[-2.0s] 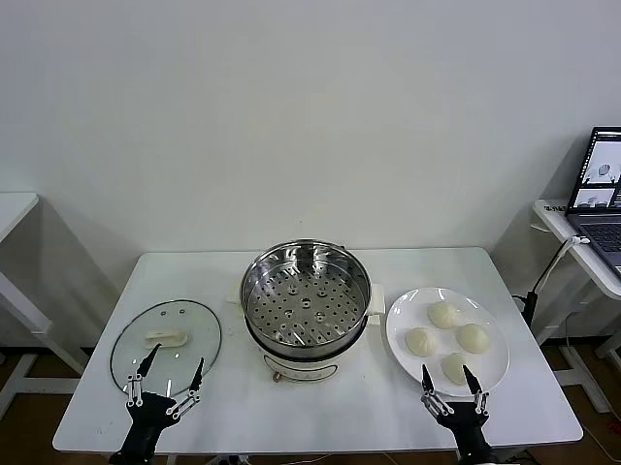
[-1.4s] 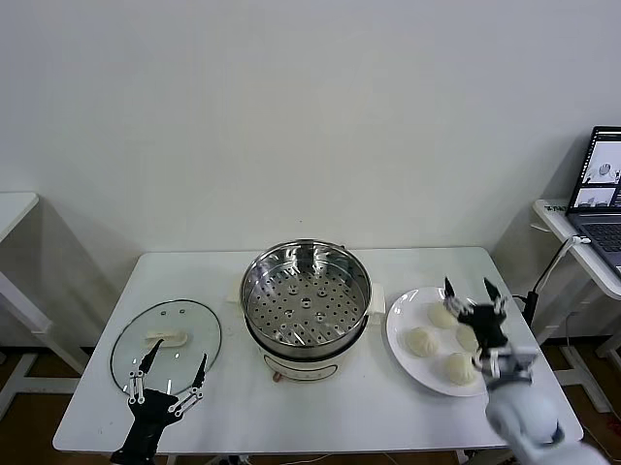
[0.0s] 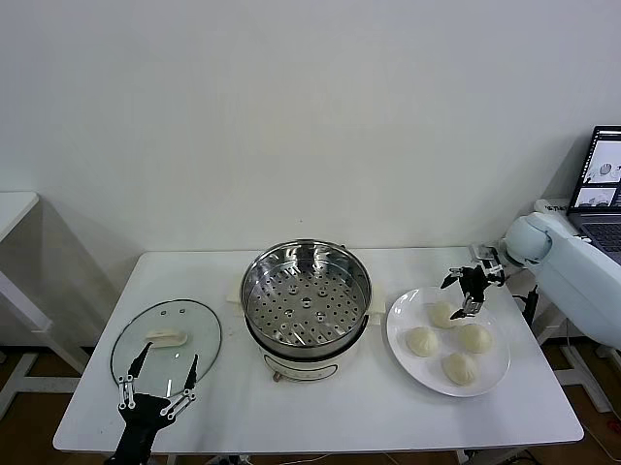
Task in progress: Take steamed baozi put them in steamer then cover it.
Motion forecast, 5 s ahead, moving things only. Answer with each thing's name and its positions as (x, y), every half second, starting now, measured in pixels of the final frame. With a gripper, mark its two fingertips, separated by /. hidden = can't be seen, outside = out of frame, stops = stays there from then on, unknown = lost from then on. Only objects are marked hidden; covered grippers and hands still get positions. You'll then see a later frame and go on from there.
white baozi: (443, 314) (443, 314) (442, 313) (436, 304) (410, 258) (363, 243) (329, 254) (314, 268) (305, 276) stops
robot's left gripper: (148, 343)/(197, 355) (147, 346)/(195, 357) (144, 346)/(193, 357) (140, 344)/(190, 354) (141, 340)/(191, 351) (137, 339)/(189, 350) (135, 339)/(187, 349) (133, 339)/(184, 349) (131, 338)/(183, 347) (138, 337)/(190, 347) (138, 340)/(189, 350)
robot's right gripper: (447, 290)/(457, 321) (447, 296)/(458, 326) (444, 300)/(454, 327) (442, 294)/(451, 316) (406, 238)/(426, 261) (337, 232)/(366, 244) (305, 258)/(334, 264) (294, 272)/(325, 276) (300, 254)/(334, 268) (396, 245)/(417, 276) (431, 303)/(444, 336)

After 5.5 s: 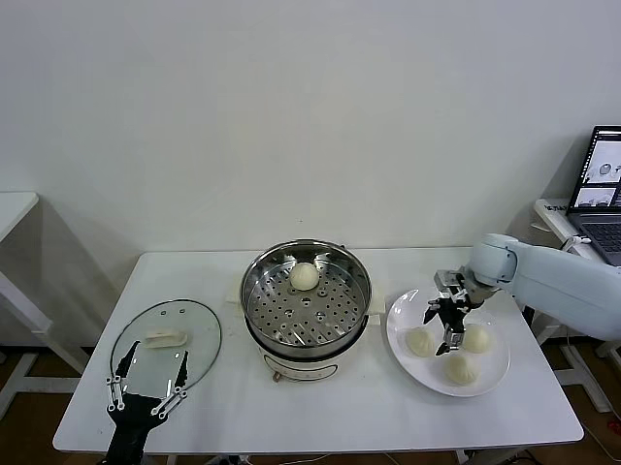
white baozi: (421, 341) (416, 319) (411, 297) (393, 276) (328, 269) (292, 292) (276, 306) stops
robot's right gripper: (428, 323)/(439, 356) (420, 326)/(431, 357) (421, 313)/(430, 336) (380, 251)/(395, 275) (312, 264)/(328, 287) (283, 284)/(297, 307) (272, 295)/(286, 320) (271, 287)/(289, 318) (355, 251)/(376, 283) (433, 296)/(455, 328) (448, 334)/(469, 368)

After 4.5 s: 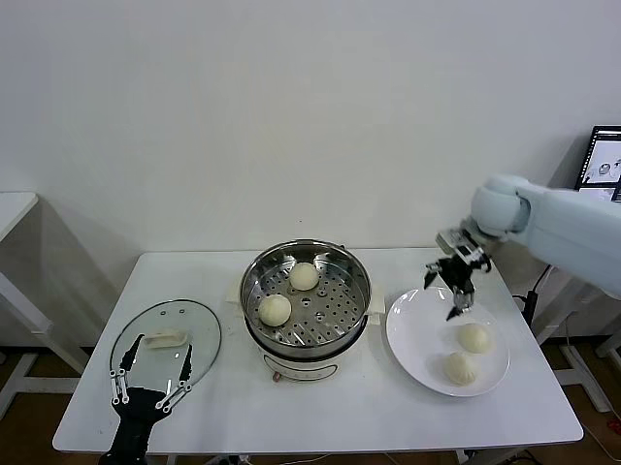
white baozi: (460, 368) (460, 368) (460, 368) (459, 363) (442, 327) (381, 270) (343, 297) (319, 323) (321, 329) stops
robot's right gripper: (433, 296)/(455, 328) (448, 334)/(469, 368) (452, 349)/(475, 383) (455, 355)/(473, 383) (437, 307)/(459, 332) (352, 257)/(382, 270) (310, 301)/(344, 299) (306, 329)/(339, 321) (304, 334)/(343, 324) (318, 276)/(356, 290) (433, 255)/(452, 289)

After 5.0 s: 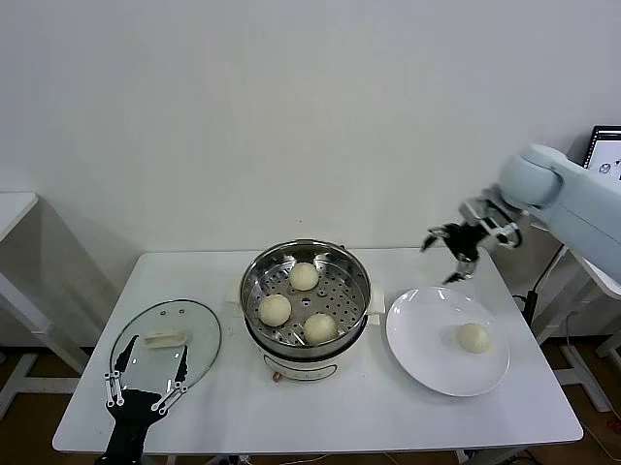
white baozi: (474, 338) (474, 338) (474, 338) (467, 330) (436, 290) (384, 265) (352, 273) (342, 287) (341, 293) stops
robot's left gripper: (134, 336)/(186, 346) (131, 339)/(184, 348) (127, 341)/(180, 350) (124, 339)/(178, 347) (130, 336)/(183, 345) (129, 335)/(182, 344) (124, 334)/(178, 341) (121, 334)/(175, 341) (119, 333)/(174, 340) (118, 330)/(172, 338) (107, 309)/(159, 319)
robot's right gripper: (433, 255)/(452, 289) (473, 306)/(488, 339) (474, 320)/(487, 352) (473, 326)/(484, 353) (449, 287)/(462, 311) (377, 251)/(394, 275) (345, 263)/(362, 286) (336, 278)/(352, 300) (336, 278)/(356, 305) (323, 264)/(343, 295) (309, 180)/(302, 219)

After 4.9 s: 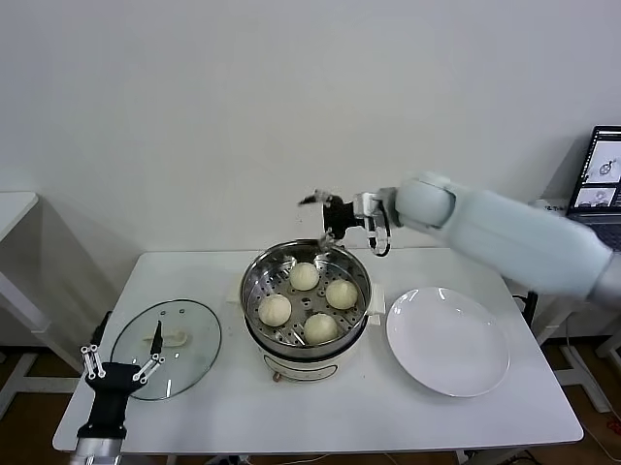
glass lid with cream handle: (166, 350) (166, 350) (166, 350) (166, 350) (166, 350) (166, 350) (166, 350) (166, 350) (164, 349) (152, 338) (151, 289)
robot's left gripper: (108, 314)/(161, 323) (109, 300)/(152, 316) (125, 322)/(150, 343) (143, 333)/(162, 355) (147, 327)/(165, 347) (148, 317)/(166, 338) (148, 310)/(165, 330) (150, 307)/(166, 326) (157, 314)/(164, 322) (153, 313)/(155, 316) (127, 259)/(130, 262)
robot's right gripper: (302, 201)/(304, 241) (392, 152)/(357, 176) (468, 227)/(428, 233) (479, 266)/(439, 267) (478, 282)/(438, 283) (473, 287)/(433, 289) (473, 288)/(433, 290) (473, 285)/(433, 287) (474, 281)/(434, 284) stops

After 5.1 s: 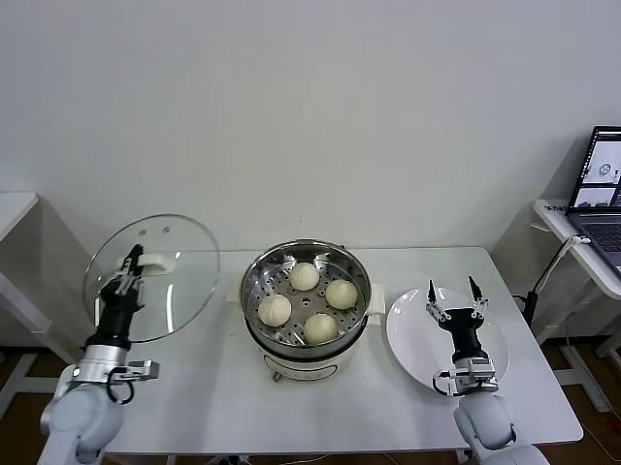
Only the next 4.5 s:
glass lid with cream handle: (151, 278) (237, 273) (279, 276) (294, 285) (306, 292) stops
robot's left gripper: (134, 247)/(138, 250) (223, 228)/(226, 232) (282, 238)/(284, 243) (300, 246)/(301, 251) (304, 251)/(305, 255) (304, 252)/(305, 256) (305, 254)/(305, 258) (304, 255)/(305, 261) (299, 249)/(302, 271) (292, 252)/(299, 282)
robot's right gripper: (473, 279)/(433, 282) (469, 283)/(430, 286) stops

